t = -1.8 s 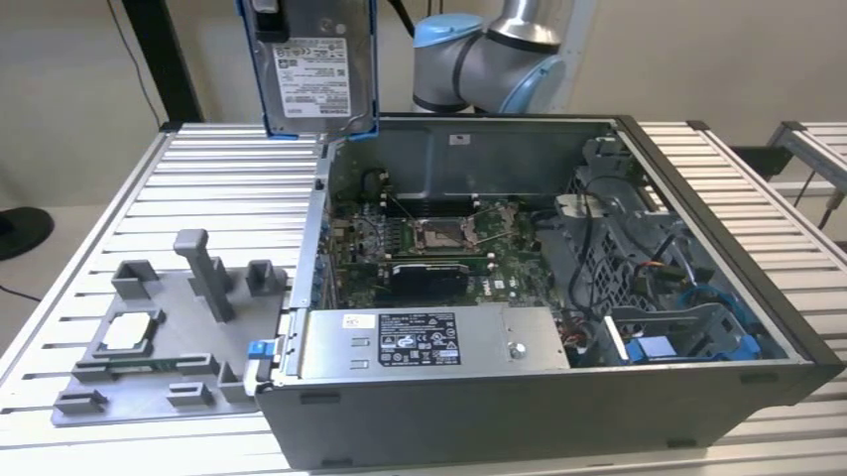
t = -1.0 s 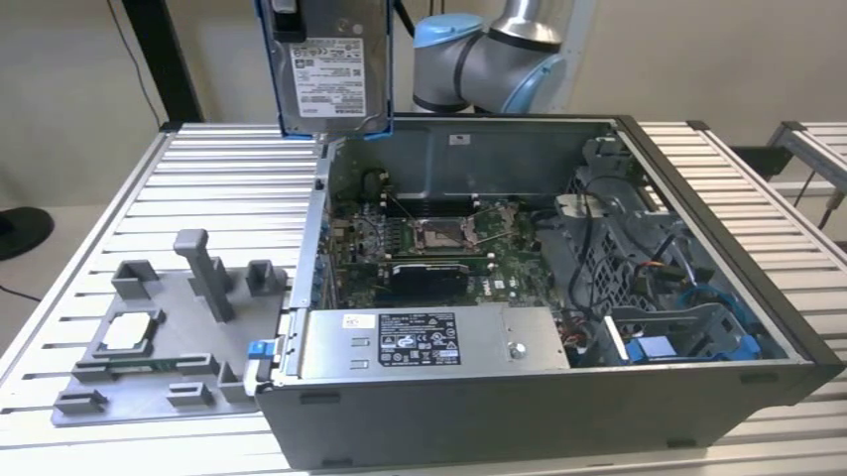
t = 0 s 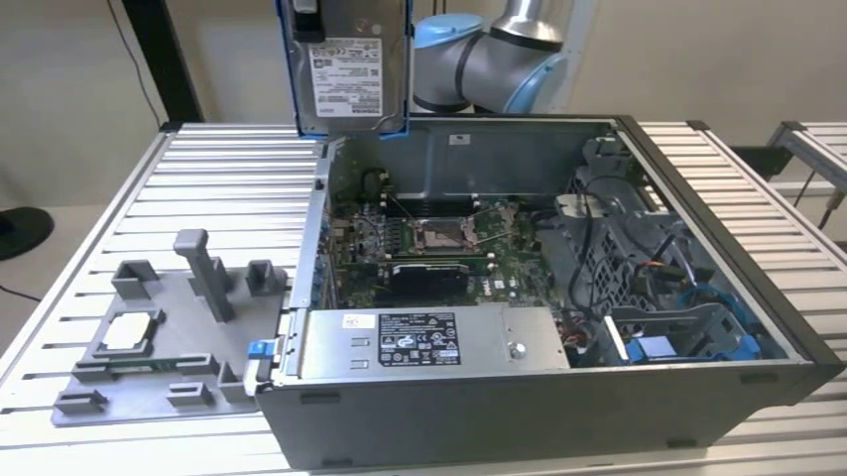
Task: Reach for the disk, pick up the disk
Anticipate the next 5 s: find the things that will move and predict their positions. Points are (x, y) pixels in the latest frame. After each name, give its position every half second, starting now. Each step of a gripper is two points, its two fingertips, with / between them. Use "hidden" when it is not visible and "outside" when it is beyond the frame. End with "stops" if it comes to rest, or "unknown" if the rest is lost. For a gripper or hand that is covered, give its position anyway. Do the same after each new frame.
hard disk in blue caddy: (345, 52) (357, 51) (369, 51) (381, 50) (393, 50) (406, 50) (418, 50) (430, 50) (442, 50) (453, 50) (465, 50)
black robot gripper: (308, 38)/(314, 25) (321, 39)/(326, 26) (334, 39)/(338, 26) (347, 40)/(350, 26) (360, 40)/(362, 26) (373, 40)/(375, 26) (385, 40)/(387, 26) (398, 40)/(399, 26) (410, 40)/(410, 26) (422, 40)/(422, 26) (435, 40)/(434, 26)

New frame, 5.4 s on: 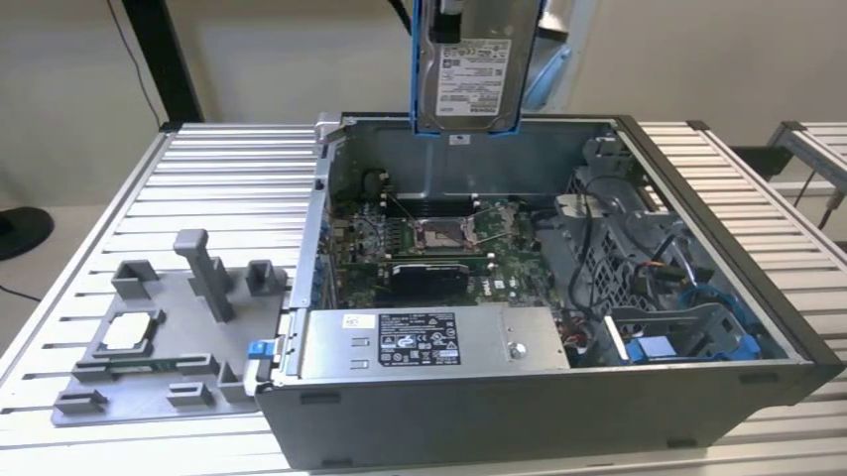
hard disk in blue caddy: (474, 50) (486, 50) (498, 50) (511, 50) (524, 50) (539, 50) (555, 50) (570, 50) (584, 50) (597, 50) (610, 50)
black robot gripper: (445, 40)/(443, 26) (457, 40)/(455, 27) (469, 41)/(467, 28) (483, 41)/(480, 28) (497, 41)/(493, 28) (513, 41)/(509, 28) (530, 41)/(525, 28) (547, 41)/(541, 28) (561, 41)/(555, 28) (576, 42)/(569, 29) (590, 42)/(582, 29)

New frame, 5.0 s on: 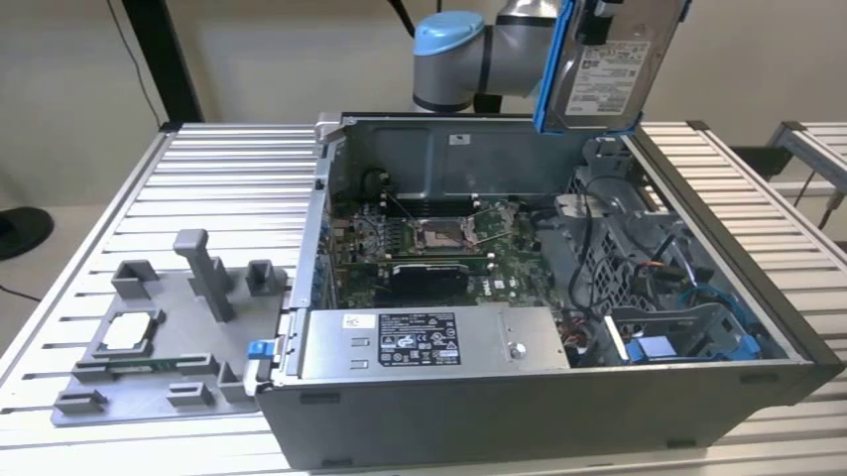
hard disk in blue caddy: (610, 50) (621, 50) (624, 50) (625, 50) (625, 50) (629, 53) (634, 56) (639, 59) (645, 63) (651, 66) (659, 70)
black robot gripper: (590, 42)/(582, 29) (601, 42)/(593, 29) (603, 42)/(595, 29) (604, 42)/(596, 29) (605, 42)/(597, 29) (610, 45)/(601, 32) (614, 48)/(605, 35) (619, 52)/(610, 37) (625, 55)/(615, 40) (630, 58)/(620, 44) (638, 63)/(627, 48)

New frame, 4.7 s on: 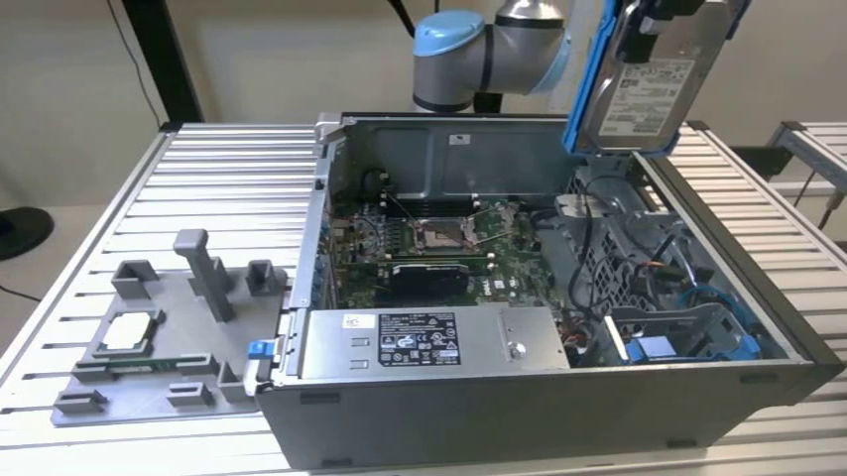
hard disk in blue caddy: (654, 67) (662, 72) (671, 76) (679, 81) (687, 85) (697, 91) (706, 98) (715, 104) (725, 112) (737, 121) (748, 130)
black robot gripper: (633, 59)/(622, 45) (641, 65)/(630, 49) (649, 70)/(638, 54) (658, 75)/(645, 58) (666, 80)/(653, 63) (675, 85)/(662, 68) (685, 91)/(670, 74) (694, 99)/(678, 81) (704, 107)/(688, 88) (716, 117)/(698, 97) (728, 127)/(710, 107)

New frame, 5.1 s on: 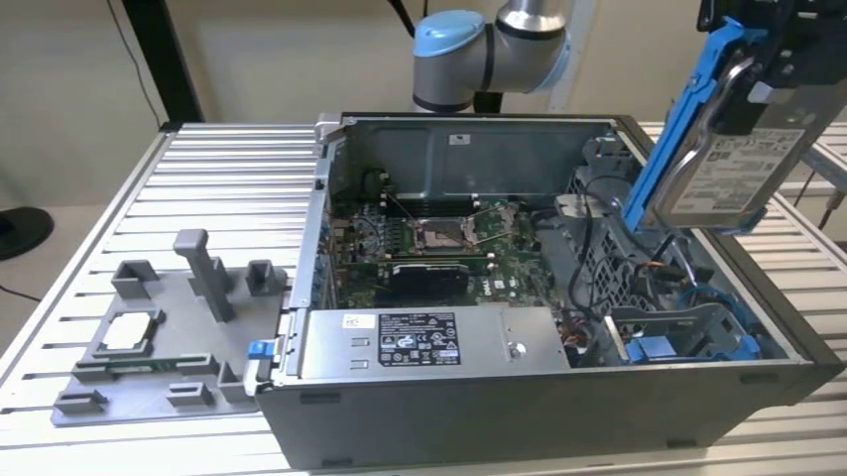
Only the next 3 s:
hard disk in blue caddy: (750, 132) (762, 142) (776, 154) (793, 168) (799, 175) (802, 180) (801, 182)
black robot gripper: (731, 130)/(712, 108) (744, 140)/(724, 118) (759, 153)/(737, 129) (778, 169)/(754, 144) (785, 177)/(761, 151) (787, 181)/(763, 155) (786, 184)/(762, 157)

